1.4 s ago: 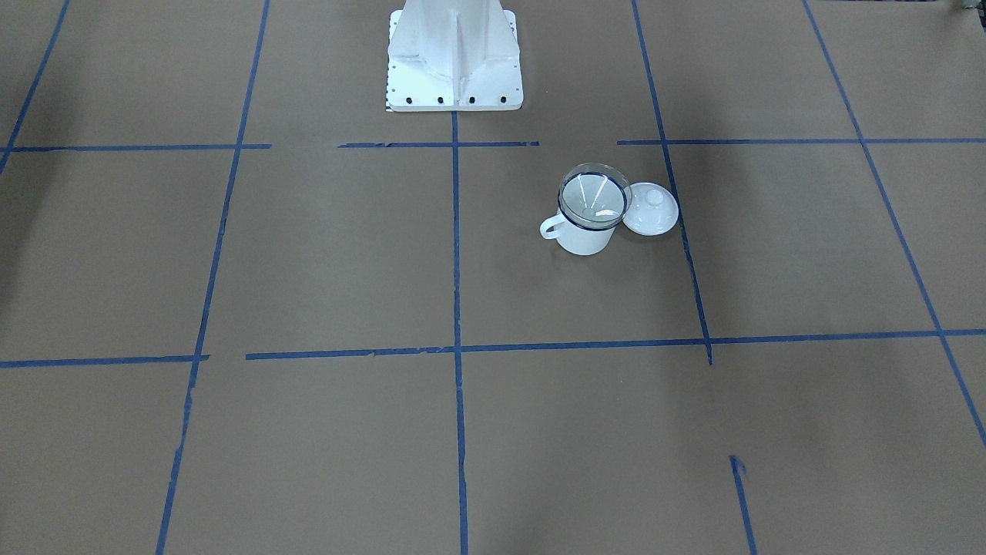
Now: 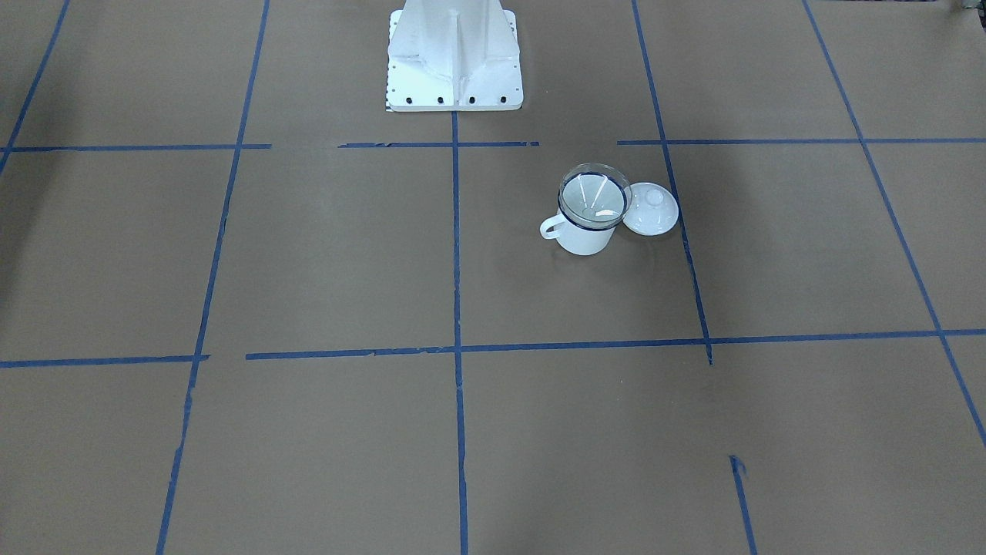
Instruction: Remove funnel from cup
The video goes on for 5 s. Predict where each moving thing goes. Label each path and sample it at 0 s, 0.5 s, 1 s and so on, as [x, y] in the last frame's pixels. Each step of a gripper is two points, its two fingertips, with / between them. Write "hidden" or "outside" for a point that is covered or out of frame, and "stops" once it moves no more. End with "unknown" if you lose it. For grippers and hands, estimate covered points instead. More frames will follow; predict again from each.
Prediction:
clear plastic funnel: [593, 200] [593, 200] [593, 200] [593, 200] [593, 200] [594, 203] [597, 211] [605, 236] [613, 261] [619, 300] [622, 363]
robot's left gripper: outside outside/[952, 229] [814, 250]/[756, 226] [684, 224]/[627, 215] [604, 206]/[552, 207] [586, 205]/[545, 206] [564, 204]/[562, 204] [575, 165]/[572, 165] [589, 214]/[587, 215] [609, 331]/[608, 332] [620, 408]/[619, 409]

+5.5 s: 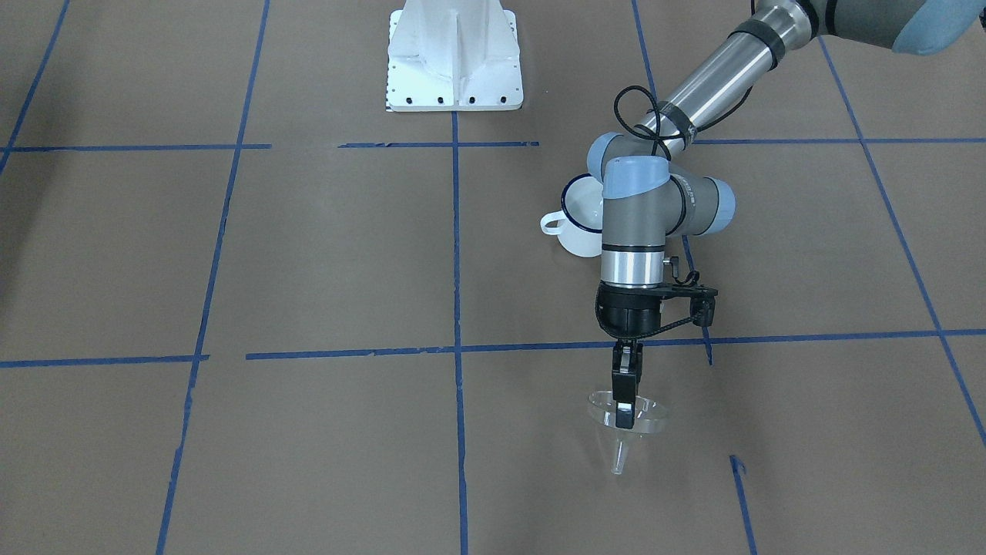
robot's left gripper: [625, 423]/[624, 427] [629, 404]/[613, 420] [629, 334]/[581, 344] [696, 242]/[631, 236] [700, 206]/[638, 191] [701, 200]/[644, 181] [683, 190]/[633, 176] [671, 197]/[625, 183] [669, 201]/[632, 189] [670, 205]/[636, 195] [664, 205]/[642, 198]

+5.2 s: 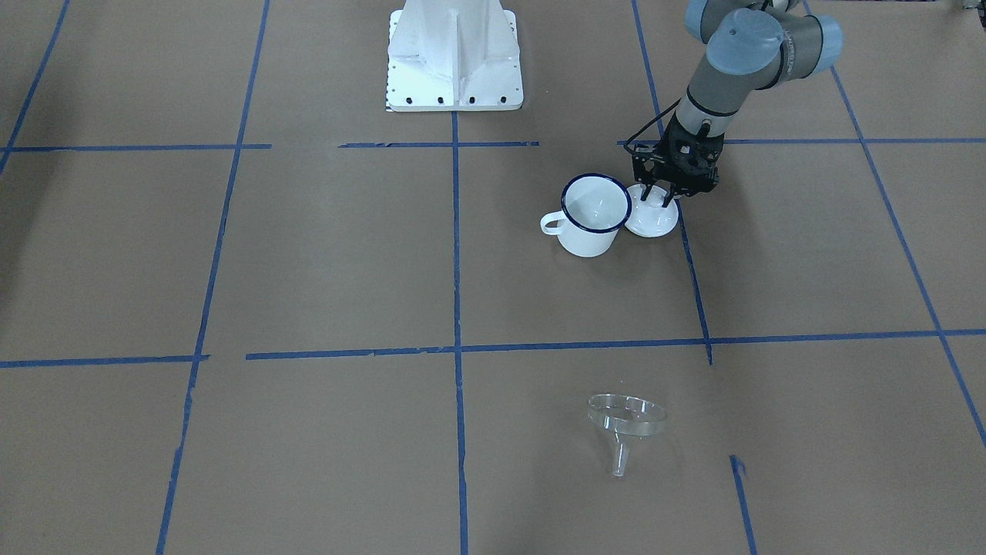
white round lid: [650, 211] [639, 206] [628, 202] [617, 197] [609, 197] [601, 196] stops
robot's left gripper: [664, 205]/[645, 199] [691, 205]/[671, 200] [689, 186]/[666, 183] [627, 185]/[605, 183] [609, 184]/[588, 183] stops

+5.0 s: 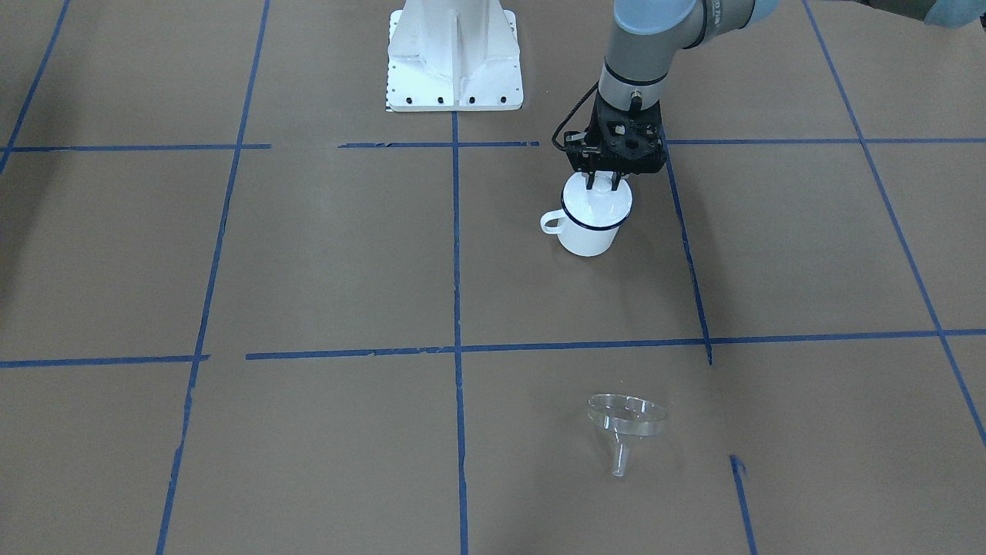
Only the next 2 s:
robot's left gripper: [614, 188]/[590, 186] [629, 184]/[577, 178] [732, 205]/[670, 190] [969, 227]/[897, 214] outside

